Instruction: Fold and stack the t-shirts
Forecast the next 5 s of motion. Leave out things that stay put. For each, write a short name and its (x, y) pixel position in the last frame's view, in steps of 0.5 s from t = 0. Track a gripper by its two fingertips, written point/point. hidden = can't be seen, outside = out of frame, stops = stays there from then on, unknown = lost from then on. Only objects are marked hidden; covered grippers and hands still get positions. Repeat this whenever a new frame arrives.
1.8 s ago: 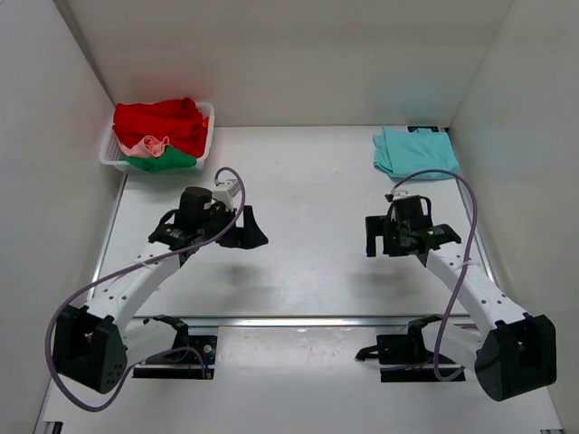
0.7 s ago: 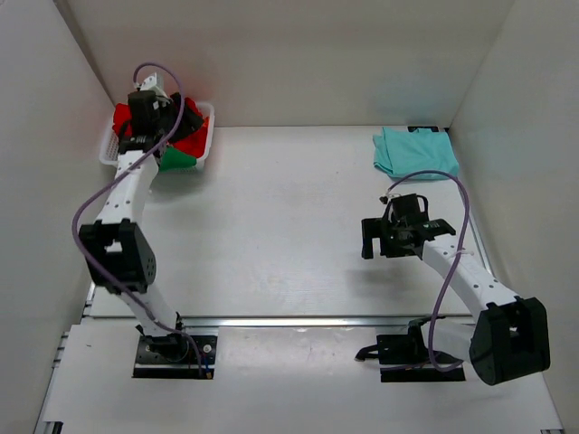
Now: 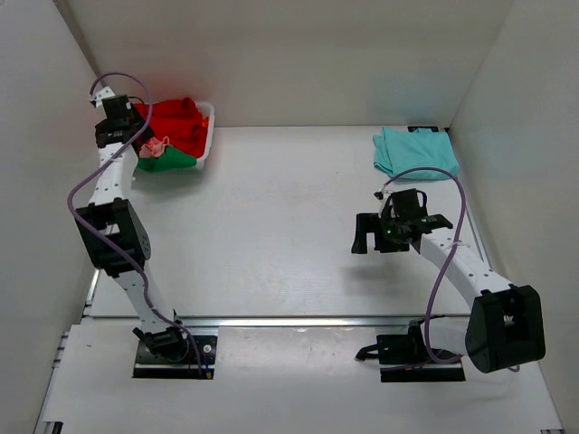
pink t-shirt: (149, 145) (151, 139) (151, 94) (153, 74) (205, 145) (267, 242) (270, 275) (270, 278) (270, 277) (278, 230) (313, 85)
robot's left gripper: (128, 145)/(145, 134) (150, 144)/(150, 144) (117, 32)/(117, 32) outside outside (215, 129)/(215, 129) (215, 189)/(215, 189) (218, 197)/(218, 197) (220, 202)/(220, 202) (215, 166)/(215, 166) (205, 111)/(205, 111)
robot's right gripper: (353, 250)/(382, 249) (349, 249)/(378, 248) (343, 246)/(371, 246) (341, 249)/(368, 249) (344, 248)/(370, 250) (343, 243)/(366, 247) (322, 275)/(346, 278) (330, 271)/(352, 273) (327, 274)/(348, 271) (339, 220)/(342, 220) (436, 111)/(439, 111)

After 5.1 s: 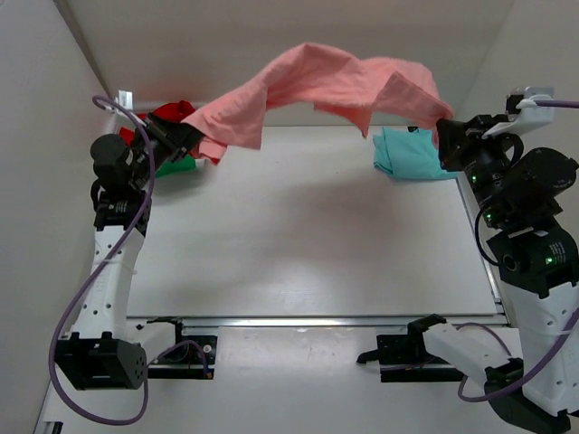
pink t-shirt: (317, 95) (321, 197) (321, 216) (322, 225) (323, 224) (321, 222) stops
robot's left gripper: (206, 123)/(206, 123) (195, 144)/(195, 144) (195, 196)/(203, 184) (198, 222)/(208, 213) (203, 244)/(216, 234) (208, 237)/(208, 237) (193, 215)/(193, 215) (200, 231)/(200, 231) stops
robot's right gripper: (437, 118)/(441, 118) (428, 121)/(432, 120) (381, 113)/(406, 110) (329, 209)/(339, 207) (300, 269)/(312, 266) (286, 284)/(305, 276) (314, 278)/(316, 278) (354, 251)/(368, 249) (326, 264)/(335, 262) (304, 251)/(317, 247) (313, 254)/(317, 253)

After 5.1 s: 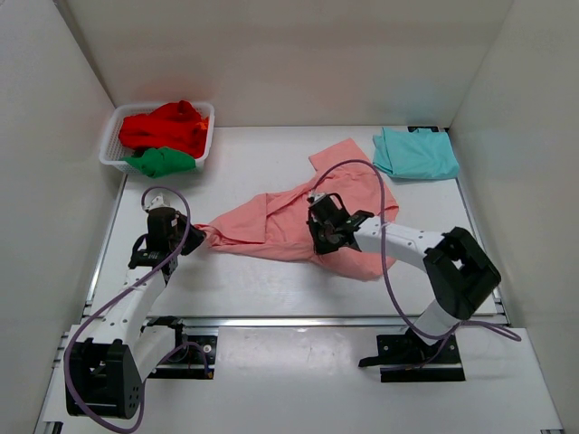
robot's left gripper: (204, 233)/(204, 233) (204, 232)/(204, 232) (204, 233)/(204, 233) (204, 233)/(204, 233) (204, 232)/(204, 232) (205, 232)/(205, 232) (205, 232)/(205, 232) (204, 232)/(204, 232) (204, 232)/(204, 232) (206, 216)/(206, 216) (211, 215)/(211, 215)
robot's right gripper: (316, 249)/(318, 249) (325, 243)/(327, 243) (323, 247)/(325, 247) (323, 243)/(325, 243) (313, 254)/(323, 253) (319, 253)/(324, 253) (314, 256)/(324, 255) (316, 254)/(320, 254) (320, 250)/(321, 250) (349, 195)/(351, 195) (367, 229)/(369, 229)

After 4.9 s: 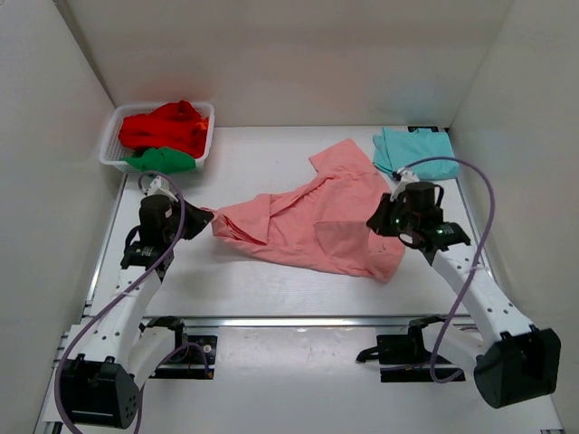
pink t-shirt: (324, 219) (324, 219) (324, 219) (324, 219) (324, 218) (324, 216) (325, 165) (326, 149) (326, 139) (329, 118) (307, 194)
robot's left gripper: (211, 214)/(211, 214) (213, 225)/(213, 225) (215, 224)/(215, 224) (215, 224)/(215, 224) (215, 225)/(215, 225) (213, 222)/(213, 222) (180, 134)/(180, 134) (180, 155)/(180, 155) (204, 107)/(204, 107) (192, 79)/(192, 79) (215, 223)/(215, 223)
robot's right gripper: (368, 223)/(370, 223) (365, 247)/(367, 248) (358, 244)/(372, 253) (351, 242)/(361, 253) (358, 236)/(364, 248) (368, 210)/(368, 211) (441, 118)/(443, 118) (470, 115)/(473, 114) (439, 64)/(441, 64) (469, 51)/(471, 51) (389, 220)/(391, 220)

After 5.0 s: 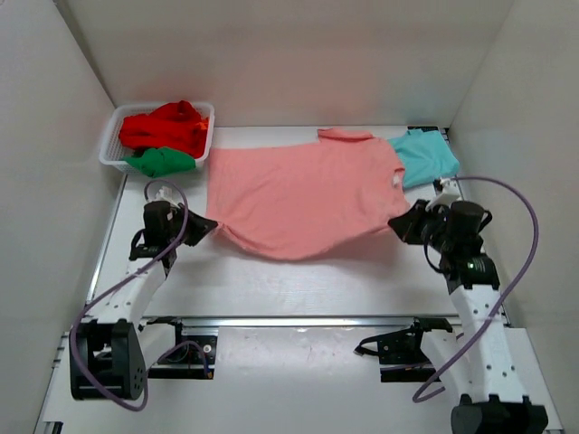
pink t-shirt: (307, 193) (308, 226) (309, 224) (308, 220) (307, 215) (305, 212) (304, 210) (303, 209) (303, 209) (303, 210) (297, 218)
robot's left gripper: (215, 223)/(215, 223) (207, 248)/(207, 248) (202, 256)/(202, 256) (195, 248)/(195, 248) (192, 243)/(192, 243) (193, 235)/(193, 235) (191, 232)/(191, 232) (182, 222)/(190, 211) (203, 224)/(209, 220) (213, 241)/(219, 240) (202, 268)/(207, 268)
robot's right gripper: (389, 221)/(391, 221) (373, 262)/(375, 263) (381, 250)/(382, 250) (383, 219)/(385, 220) (380, 207)/(382, 207) (369, 194)/(371, 195) (361, 187)/(362, 187) (353, 177)/(365, 177) (367, 207)/(375, 208) (357, 252)/(363, 253) (356, 286)/(360, 287)

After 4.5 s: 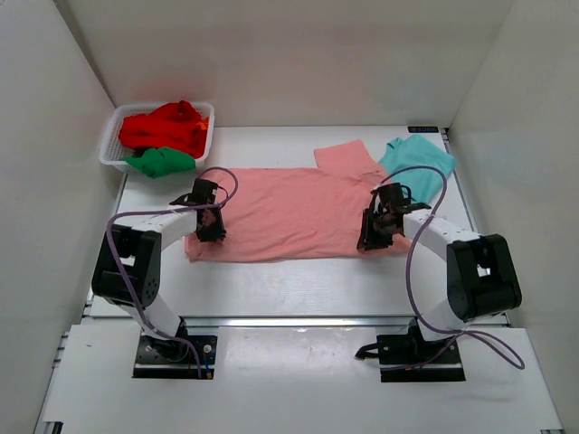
pink t-shirt: (303, 209) (297, 218) (291, 226) (287, 236) (292, 240) stops
robot's left gripper: (214, 239)/(221, 238) (204, 267)/(208, 267) (200, 258)/(206, 258) (189, 241)/(197, 240) (188, 208)/(203, 205) (187, 199)/(204, 194) (190, 200)/(202, 197) (200, 198)/(200, 198) (200, 198)/(200, 198) (199, 199)/(199, 199) (192, 202)/(192, 202)
robot's right gripper: (358, 246)/(365, 247) (358, 285)/(363, 285) (350, 248)/(354, 248) (344, 280)/(348, 280) (350, 238)/(357, 240) (342, 215)/(350, 216) (350, 181)/(359, 182) (351, 166)/(365, 168) (345, 170)/(358, 170) (347, 170)/(349, 170) (355, 161)/(357, 160)

